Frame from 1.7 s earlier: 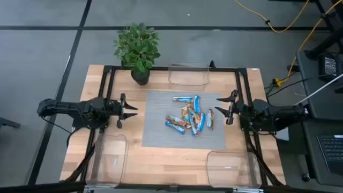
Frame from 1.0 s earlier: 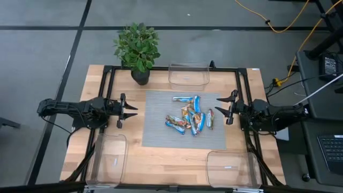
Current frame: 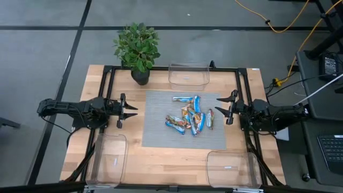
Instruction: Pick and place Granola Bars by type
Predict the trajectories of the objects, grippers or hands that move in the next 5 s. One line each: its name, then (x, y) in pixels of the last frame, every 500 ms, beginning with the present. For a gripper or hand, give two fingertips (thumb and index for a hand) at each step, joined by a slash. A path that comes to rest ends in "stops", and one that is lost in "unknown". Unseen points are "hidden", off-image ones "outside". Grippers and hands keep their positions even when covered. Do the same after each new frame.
human hand: outside outside outside (25, 131)/(19, 139) (76, 70)/(71, 78) (143, 32)/(140, 37) (197, 27)/(194, 33) (241, 35)/(235, 38) outside outside outside
robot's left gripper: (138, 110)/(138, 114) (138, 110)/(138, 114) (138, 110)/(138, 114) (138, 109)/(137, 113) (126, 90)/(126, 93) (130, 86)/(130, 89) (153, 75)/(154, 79) (180, 78)/(182, 81) (183, 91)/(184, 95) (180, 99)/(180, 103) (173, 100)/(175, 106)
robot's right gripper: (215, 107)/(217, 99) (215, 107)/(217, 99) (215, 107)/(217, 99) (216, 107)/(217, 100) (221, 103)/(221, 96) (223, 99)/(223, 92) (227, 94)/(228, 87) (227, 94)/(228, 88) (226, 96)/(227, 90) (225, 97)/(226, 91) (224, 100)/(224, 93)

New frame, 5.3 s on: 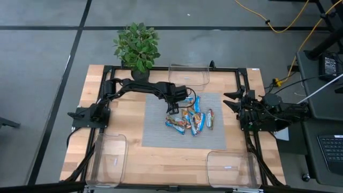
robot's left gripper: (175, 98)/(176, 105) (176, 100)/(177, 106) (176, 98)/(177, 105) (179, 96)/(180, 103) (178, 95)/(179, 102) (179, 99)/(179, 100) (184, 101)/(184, 101) (188, 96)/(188, 96) (187, 98)/(188, 103) (185, 102)/(185, 108) (184, 102)/(184, 106)

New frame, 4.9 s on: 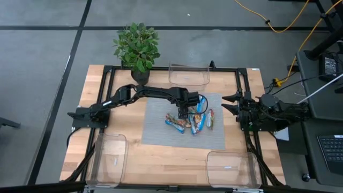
blue and silver granola bar: hidden (189, 102) (189, 102) hidden (189, 102) (189, 101) (191, 99) (194, 92) (193, 80) (193, 68) (194, 59)
robot's left gripper: (184, 102)/(185, 108) (182, 101)/(182, 105) (183, 98)/(183, 105) (183, 100)/(183, 107) (181, 97)/(182, 104) (182, 100)/(182, 105) (184, 102)/(184, 102) (190, 93)/(190, 94) (188, 81)/(188, 82) (188, 74)/(188, 75) (189, 58)/(189, 59)

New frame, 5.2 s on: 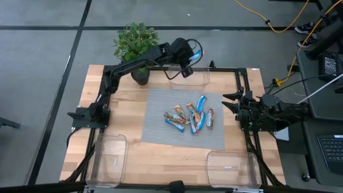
blue and silver granola bar: (195, 57) (196, 69) (193, 77) (191, 80) (188, 84) stops
robot's left gripper: (190, 60)/(190, 61) (191, 72)/(192, 73) (189, 79)/(189, 80) (186, 80)/(186, 81) (185, 78)/(186, 82) (191, 79)/(192, 83) (195, 83)/(196, 88) (187, 95)/(187, 100) (180, 112)/(178, 117) (182, 118)/(181, 122) (179, 124)/(179, 128)

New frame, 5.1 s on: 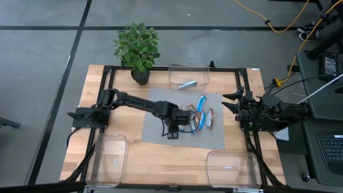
blue granola bar: (175, 125) (175, 125) (175, 125) (174, 126) (174, 126) (174, 126) (175, 126) hidden hidden (120, 121) (117, 128)
robot's left gripper: (176, 123)/(176, 128) (175, 119)/(175, 125) (176, 121)/(175, 128) (175, 123)/(175, 128) (175, 126)/(175, 127) (173, 127)/(173, 127) (174, 123)/(174, 123) (164, 111)/(164, 111) (143, 101)/(143, 102) (122, 117)/(123, 118) (115, 131)/(115, 132)

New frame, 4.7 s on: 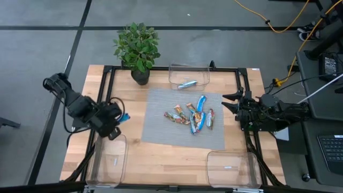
blue granola bar: (120, 121) (115, 133) (115, 147) (113, 156) (111, 161) stops
robot's left gripper: (119, 124)/(119, 124) (114, 136)/(114, 136) (114, 150)/(114, 150) (111, 159)/(111, 159) (110, 162)/(111, 162) (110, 164)/(111, 165) (106, 161)/(111, 165) (113, 148)/(118, 153) (126, 128)/(130, 133) (138, 113)/(141, 119) (162, 109)/(162, 116)

